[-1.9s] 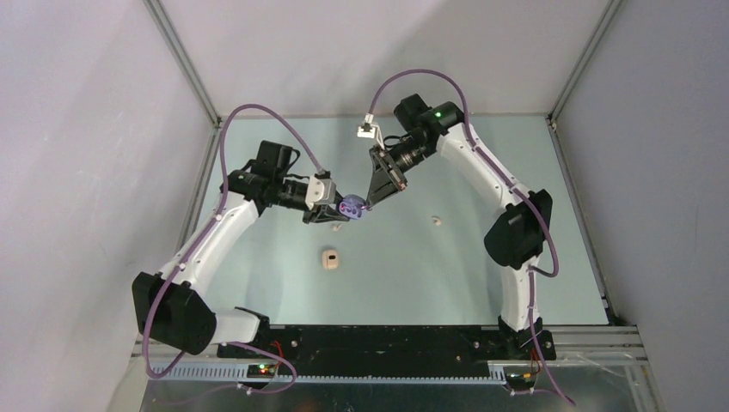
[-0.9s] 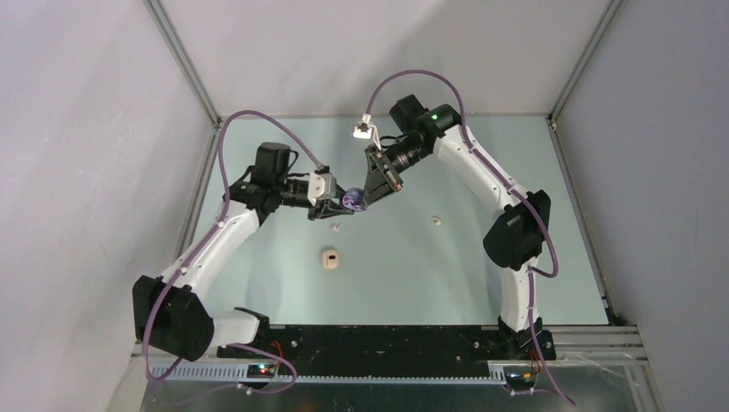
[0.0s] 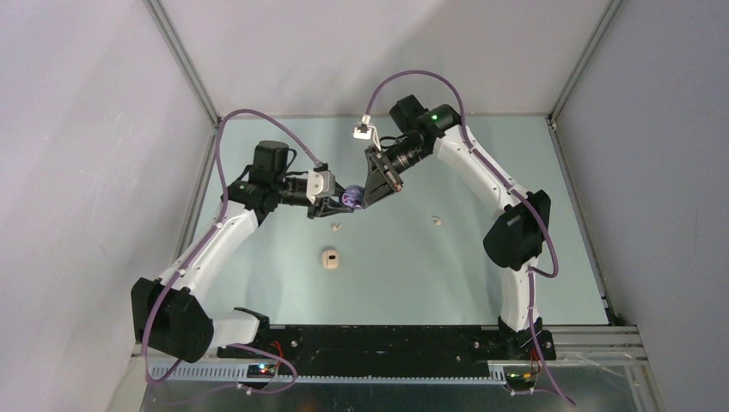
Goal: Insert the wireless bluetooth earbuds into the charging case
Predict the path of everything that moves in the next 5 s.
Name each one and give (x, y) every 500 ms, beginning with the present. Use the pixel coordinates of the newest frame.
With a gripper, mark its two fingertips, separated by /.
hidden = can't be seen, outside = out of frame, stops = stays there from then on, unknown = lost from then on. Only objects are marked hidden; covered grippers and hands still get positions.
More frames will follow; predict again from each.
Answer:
purple charging case: (353, 197) (352, 206) (352, 203) (352, 204) (351, 205) (351, 203) (351, 201) (351, 199) (353, 196) (357, 186) (360, 178)
purple earbud: (361, 204) (361, 208) (360, 209) (360, 209) (359, 209) (358, 209) (358, 207) (357, 205) (358, 201) (363, 191) (364, 184)
robot's left gripper: (356, 200)/(355, 209) (353, 209)/(352, 217) (354, 205)/(353, 214) (352, 207)/(352, 216) (351, 208)/(351, 216) (352, 207)/(352, 215) (352, 205)/(352, 214) (354, 203)/(354, 211) (357, 200)/(357, 208) (359, 190)/(359, 198) (361, 182)/(361, 190)
robot's right gripper: (362, 205)/(362, 205) (361, 207)/(361, 207) (361, 211)/(361, 211) (361, 209)/(361, 209) (359, 211)/(359, 211) (358, 210)/(358, 210) (357, 208)/(357, 208) (358, 205)/(358, 204) (358, 198)/(358, 197) (384, 180)/(387, 152) (370, 207)/(366, 177)

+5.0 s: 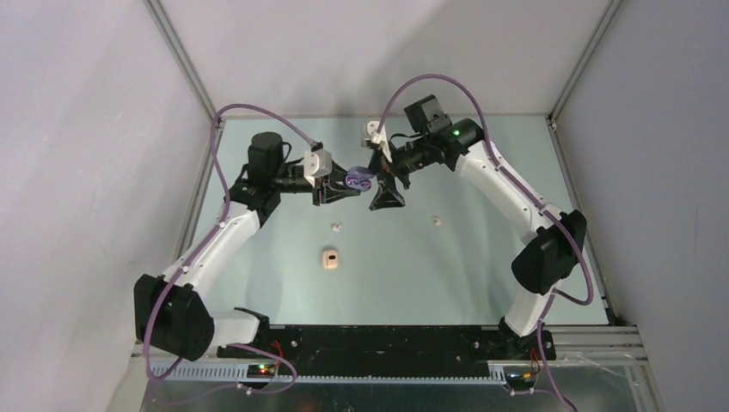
purple charging case: (360, 179) (360, 163) (383, 184) (383, 199) (378, 199) hidden hidden hidden hidden hidden hidden
cream charging case: (330, 259) (330, 259) (330, 259) (330, 259) (330, 259) (330, 260) (329, 260) (328, 260) (327, 258) (327, 247) (327, 236)
robot's left gripper: (360, 183)/(361, 191) (364, 165)/(367, 170) (385, 191)/(388, 191) (371, 197)/(392, 192) (309, 176)/(335, 181) (280, 249)/(305, 240) (275, 258)/(293, 238) (276, 258)/(288, 237) (279, 265)/(288, 243) (278, 263)/(288, 242) (294, 239)/(307, 222)
robot's right gripper: (370, 207)/(366, 177) (383, 207)/(386, 172) (422, 211)/(438, 188) (421, 212)/(437, 191) (397, 205)/(409, 186) (362, 230)/(355, 209) (352, 252)/(337, 234) (340, 258)/(327, 245) (333, 266)/(319, 254) (333, 265)/(321, 256) (333, 241)/(327, 228)

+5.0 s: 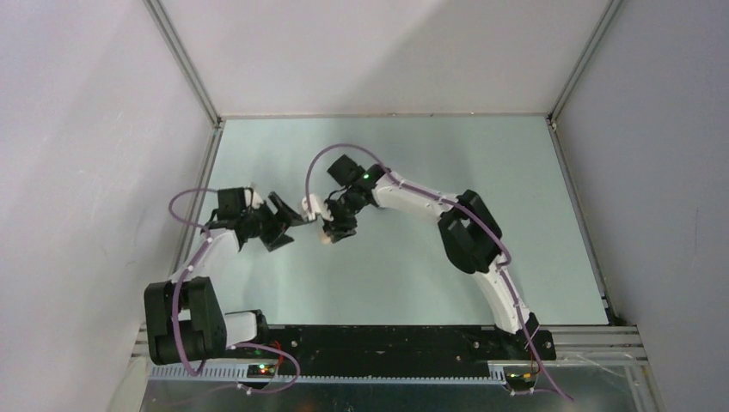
cream charging case: (327, 236) hidden hidden hidden hidden hidden (353, 181) (354, 178) (354, 175) stops
robot's left gripper: (294, 238)/(307, 221) (321, 163)/(330, 157) (340, 156)/(346, 155) (349, 155)/(351, 155) (352, 160)/(353, 160) (348, 174)/(349, 178) (351, 186)/(351, 191) (352, 181)/(353, 185) (354, 177)/(355, 182) (357, 169)/(359, 179) (357, 170)/(360, 181)
robot's right gripper: (333, 240)/(328, 227) (358, 191)/(358, 174) (353, 162)/(356, 145) (350, 160)/(353, 143) (362, 174)/(367, 142) (371, 165)/(373, 149) (362, 185)/(361, 171) stops

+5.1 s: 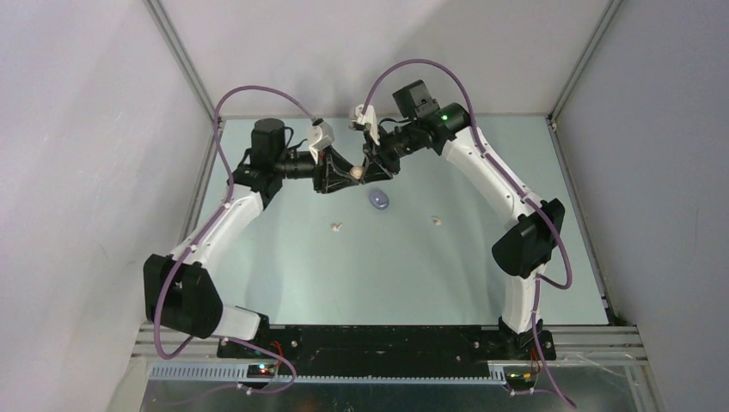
cream charging case: (357, 172) (358, 171) (360, 170) (360, 170) (358, 168) (352, 167) (330, 164) (320, 163) stops
robot's left gripper: (357, 170)/(360, 181) (360, 174)/(362, 180) (363, 173)/(363, 177) (363, 177)/(364, 181) (364, 175)/(364, 179) (351, 175)/(353, 178) (328, 171)/(331, 173) (320, 170)/(323, 172) stops
robot's right gripper: (360, 181)/(361, 174) (361, 179)/(361, 172) (363, 179)/(365, 164) (366, 165)/(370, 151) (378, 157)/(383, 141) (441, 205)/(450, 202) (400, 205)/(402, 198) (435, 214)/(436, 210) (441, 228)/(440, 222) stops

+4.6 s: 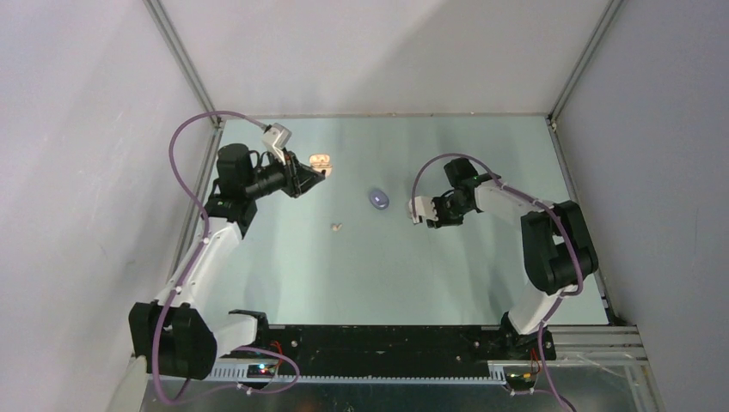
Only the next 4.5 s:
cream charging case: (321, 165) (321, 165) (323, 168) (330, 178) (336, 189) (336, 196) (335, 197) (335, 192) stops
robot's left gripper: (320, 173)/(323, 175) (320, 173)/(323, 175) (320, 173)/(323, 175) (332, 186)/(333, 188) (334, 196)/(336, 199) (332, 203)/(334, 206) (332, 204)/(334, 207) (333, 201)/(334, 204) (333, 195)/(335, 198) (332, 195)/(334, 197)
robot's right gripper: (438, 225)/(436, 219) (440, 227)/(438, 220) (439, 223)/(438, 221) (431, 218)/(431, 215) (454, 261)/(452, 259) (452, 267)/(450, 266) (448, 260)/(442, 257) (434, 234)/(433, 226) (438, 237)/(445, 237) (443, 251)/(451, 253)

